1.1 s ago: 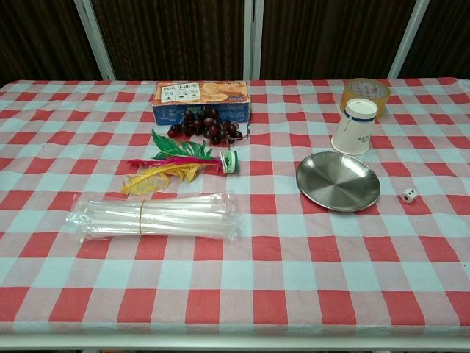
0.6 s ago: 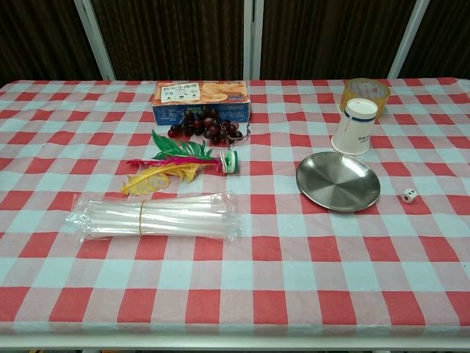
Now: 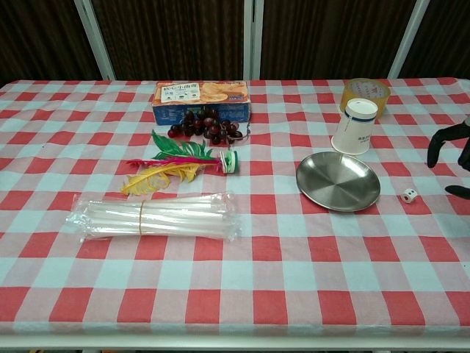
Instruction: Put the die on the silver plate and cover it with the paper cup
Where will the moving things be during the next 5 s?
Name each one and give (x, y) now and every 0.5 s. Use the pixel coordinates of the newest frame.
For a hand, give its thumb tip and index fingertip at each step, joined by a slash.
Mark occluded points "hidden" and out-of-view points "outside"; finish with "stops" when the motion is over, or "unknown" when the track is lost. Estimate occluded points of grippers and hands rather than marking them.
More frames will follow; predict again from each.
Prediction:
small white die: (409, 196) (408, 195) (394, 190) (340, 172) (322, 179) (322, 179) (322, 179) (322, 179) (322, 179) hidden hidden
white paper cup: (355, 128) (355, 128) (355, 128) (355, 128) (355, 128) (355, 128) (354, 126) (350, 125) (334, 148) (328, 165) (336, 157)
black and silver robot hand: (446, 189)/(430, 166) (418, 199)/(405, 184) (396, 196)/(388, 186) (345, 177)/(332, 161) (343, 166)/(316, 118) (380, 108)/(376, 59) (368, 116)/(366, 94) (346, 123)/(339, 108) (334, 151)/(318, 132) (328, 169)/(311, 151) (335, 159)/(321, 141)

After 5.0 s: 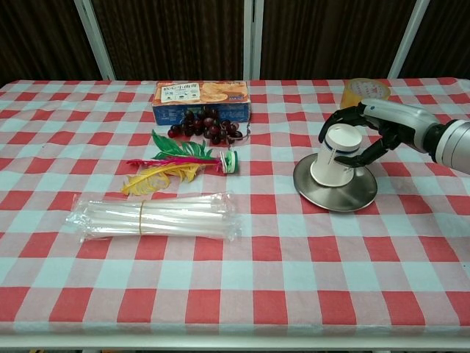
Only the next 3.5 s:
white paper cup: (336, 157) (334, 157) (329, 166) (331, 170) (333, 176) (334, 173) (335, 158) (341, 122)
black and silver robot hand: (335, 159)/(321, 141) (334, 159)/(318, 142) (329, 169)/(313, 151) (330, 174)/(312, 156) (329, 182)/(310, 164) (327, 182)/(308, 164) (330, 164)/(312, 147) (336, 126)/(319, 110)

